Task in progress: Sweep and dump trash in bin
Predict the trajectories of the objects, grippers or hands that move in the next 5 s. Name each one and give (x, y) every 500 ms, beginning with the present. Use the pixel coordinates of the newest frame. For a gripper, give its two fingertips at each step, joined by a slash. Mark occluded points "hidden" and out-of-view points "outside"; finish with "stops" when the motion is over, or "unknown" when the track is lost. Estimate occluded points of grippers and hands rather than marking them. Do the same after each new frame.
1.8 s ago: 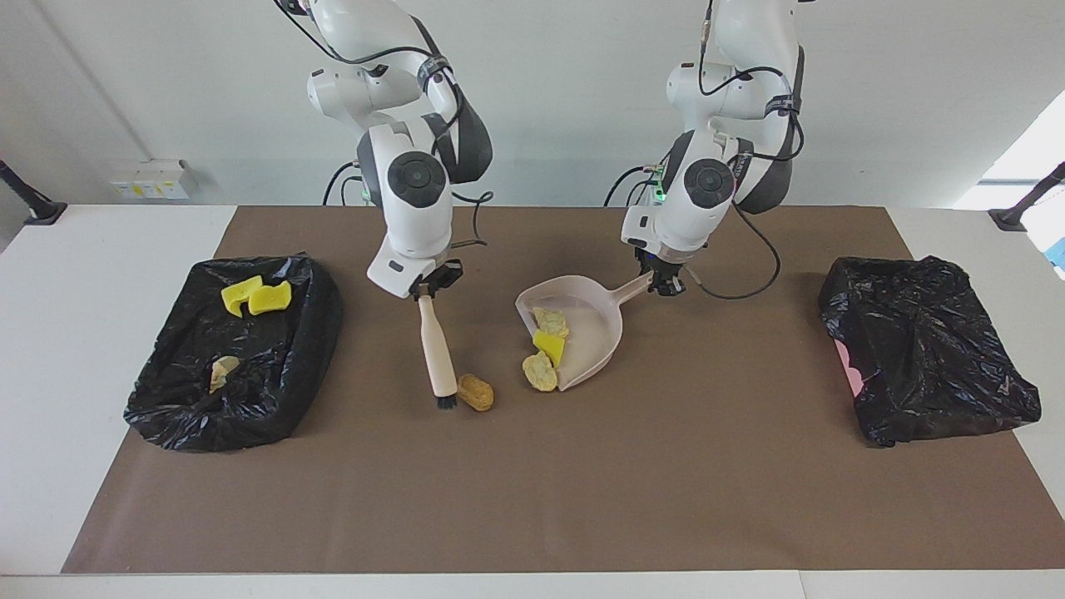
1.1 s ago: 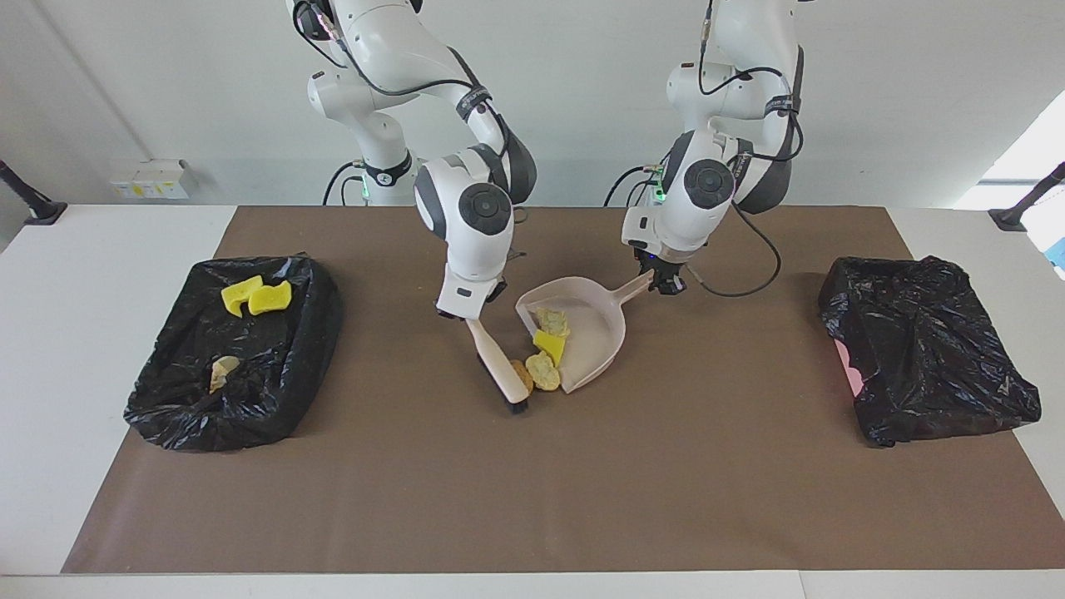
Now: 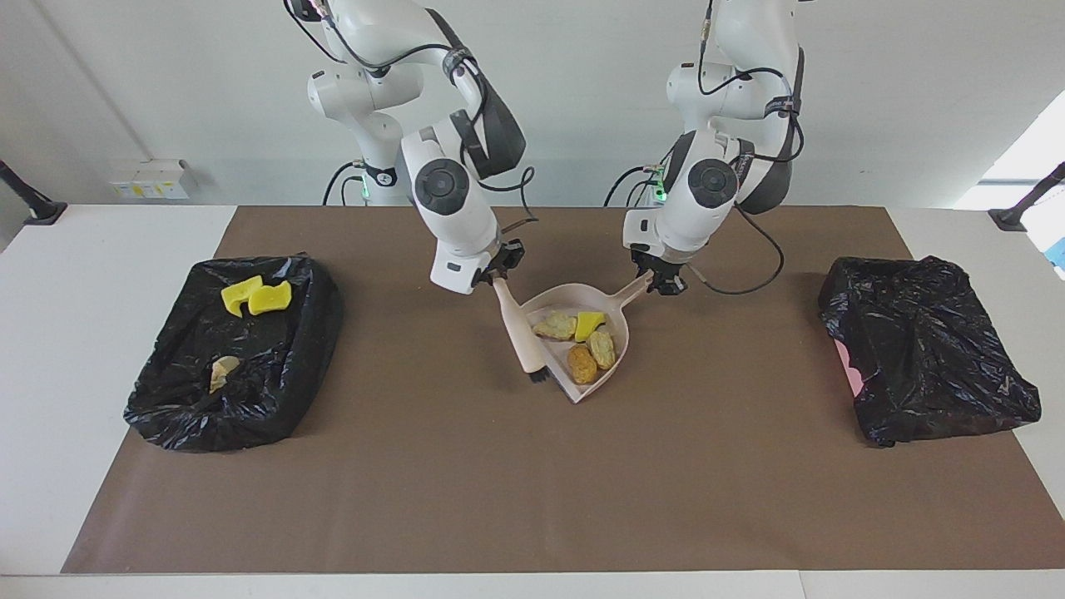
beige hand brush: (519, 326) (492, 314) (532, 286) (563, 261) (569, 258) stops
pale pink dustpan: (579, 334) (614, 351) (737, 345) (879, 332) (966, 311) (987, 297) (992, 283) (998, 275) (997, 277) (934, 319) (815, 361)
orange-brown nugget: (581, 364) (627, 383) (765, 380) (914, 362) (1001, 340) (957, 339) (900, 344) (885, 346) (885, 346) hidden hidden
yellow sponge piece: (587, 324) (621, 339) (734, 334) (864, 319) (952, 301) (957, 283) (938, 270) (901, 289) (904, 295) hidden (907, 295)
pale oval food scrap: (602, 346) (642, 360) (769, 351) (909, 334) (1004, 315) (983, 311) (941, 332) (928, 347) (929, 348) hidden (929, 348)
pale jagged food scrap: (556, 326) (589, 346) (707, 350) (844, 342) (927, 321) (926, 303) (910, 295) (889, 314) (885, 319) hidden hidden
robot's left gripper: (641, 280)/(650, 291) (663, 282)/(676, 292) (757, 262)/(773, 269) (872, 241)/(889, 247) (973, 227)/(993, 232) (1028, 211)/(1050, 217) (1051, 186)/outside outside outside (980, 220)/(1005, 227) (811, 255)/(832, 259)
robot's right gripper: (491, 282)/(502, 277) (470, 266)/(483, 262) (520, 242)/(532, 241) (552, 221)/(563, 221) (562, 225)/(572, 225) (553, 224)/(590, 224) (508, 236)/(553, 235) (451, 244)/(501, 242) (379, 258)/(433, 253) (298, 255)/(355, 254) (249, 245)/(306, 247)

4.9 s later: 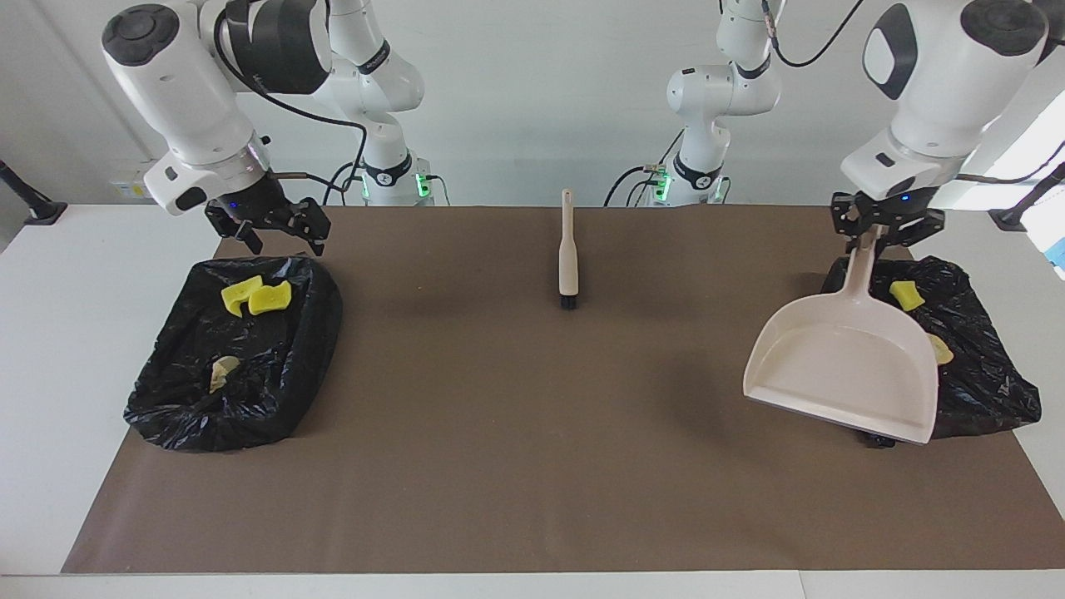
pale pink dustpan: (845, 356) (688, 380) (587, 407) (553, 414) (546, 408) stops
robot's left gripper: (840, 251)/(862, 256) (664, 284)/(683, 287) (564, 322)/(580, 324) (549, 327)/(564, 329) (538, 324)/(565, 328) (588, 334)/(633, 334) (685, 329)/(732, 327) (788, 298)/(839, 302) (822, 240)/(880, 246) (815, 196)/(878, 201) (819, 194)/(881, 197)
robot's right gripper: (257, 249)/(314, 250) (239, 235)/(297, 237) stops

